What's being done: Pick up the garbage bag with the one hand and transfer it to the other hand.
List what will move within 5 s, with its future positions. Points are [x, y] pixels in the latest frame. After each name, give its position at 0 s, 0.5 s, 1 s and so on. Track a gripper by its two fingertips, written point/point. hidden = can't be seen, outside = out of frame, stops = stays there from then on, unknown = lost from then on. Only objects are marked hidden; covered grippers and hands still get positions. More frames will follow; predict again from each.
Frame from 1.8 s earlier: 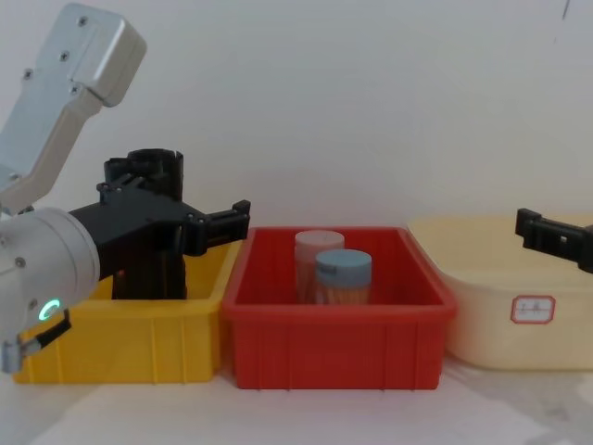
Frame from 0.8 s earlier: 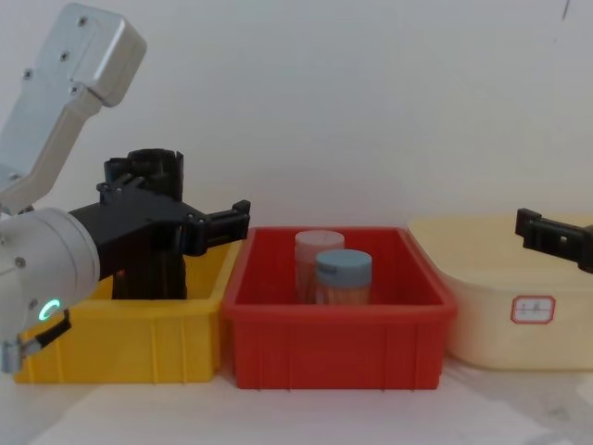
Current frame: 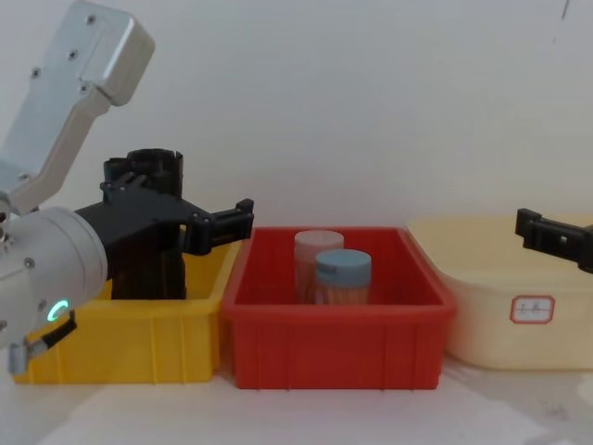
black garbage bag roll: [137, 252] [137, 252] [137, 252] [137, 252] [137, 252] [137, 252] [137, 252] [137, 252] [144, 243] [172, 207] [199, 172]
robot's left gripper: [174, 176]/[252, 208] [157, 185]/[241, 216] [96, 205]/[191, 230] [50, 220]/[148, 230] [38, 221]/[132, 225] [58, 217]/[145, 222] [80, 211]/[161, 216] [100, 203]/[176, 208] [111, 192]/[176, 196] [135, 180]/[176, 183] [167, 137]/[207, 141]

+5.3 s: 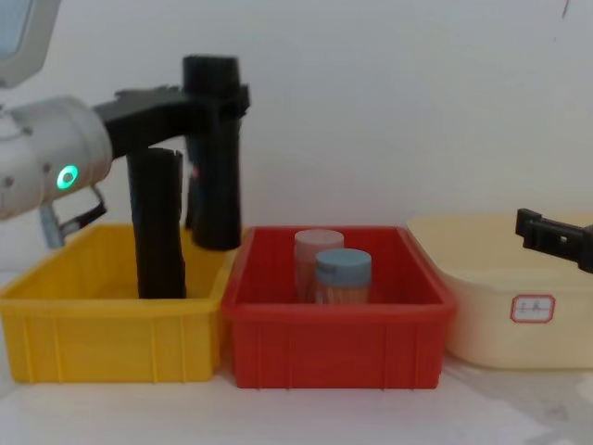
black garbage bag roll: [213, 153] [310, 99] [393, 83] [432, 86] [445, 90] [449, 92] stops
robot's left gripper: [207, 86]/[247, 91] [301, 14]/[343, 18] outside outside outside stops
robot's right gripper: [519, 219]/outside [519, 219]/outside [519, 219]/outside [518, 217]/outside [509, 198]/[591, 183] [484, 180]/[567, 165] [453, 167]/[536, 150] [425, 156]/[507, 132] [405, 154]/[484, 127] [395, 148]/[471, 121] [408, 137]/[459, 118]

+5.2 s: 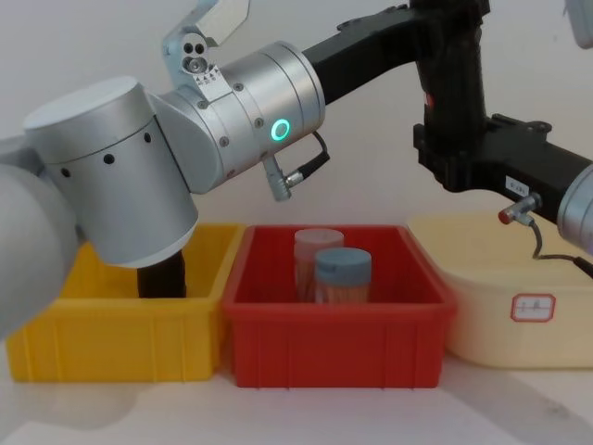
black garbage bag roll: [452, 92] [465, 89] [478, 87] [505, 87] [545, 109] [557, 198] [569, 288] [572, 306] stops
robot's left gripper: outside outside outside outside outside outside [374, 8]/[457, 8] [293, 21]/[377, 31] [196, 25]/[285, 41] [151, 28]/[243, 46] [135, 28]/[230, 46]
robot's right gripper: [417, 132]/[453, 119] [418, 124]/[452, 111] [429, 125]/[463, 114] [473, 137]/[506, 128] [519, 147]/[557, 137] [533, 149]/outside [508, 150]/[581, 131] [442, 159]/[511, 138] [382, 177]/[448, 150] [350, 207]/[412, 171] [318, 257]/[376, 214]

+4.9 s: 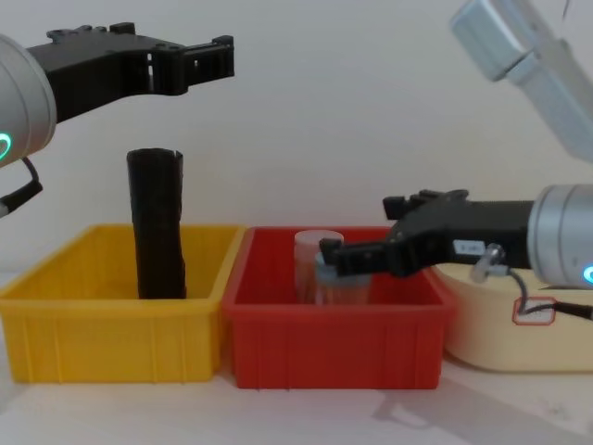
toothpick jar with blue lid: [343, 299] [343, 299] [343, 299] [343, 299] [343, 299] [341, 299] [344, 286] [349, 218] [407, 193] [465, 168] [492, 199]
robot's right gripper: [324, 249]/[383, 207] [298, 268]/[356, 224] [300, 256]/[357, 214] [298, 269]/[352, 225] [298, 279]/[347, 238] [308, 274]/[344, 245] [310, 260]/[347, 232] [320, 184]/[360, 164] [378, 106]/[419, 94] [442, 109]/[483, 97] [479, 149]/[529, 127]

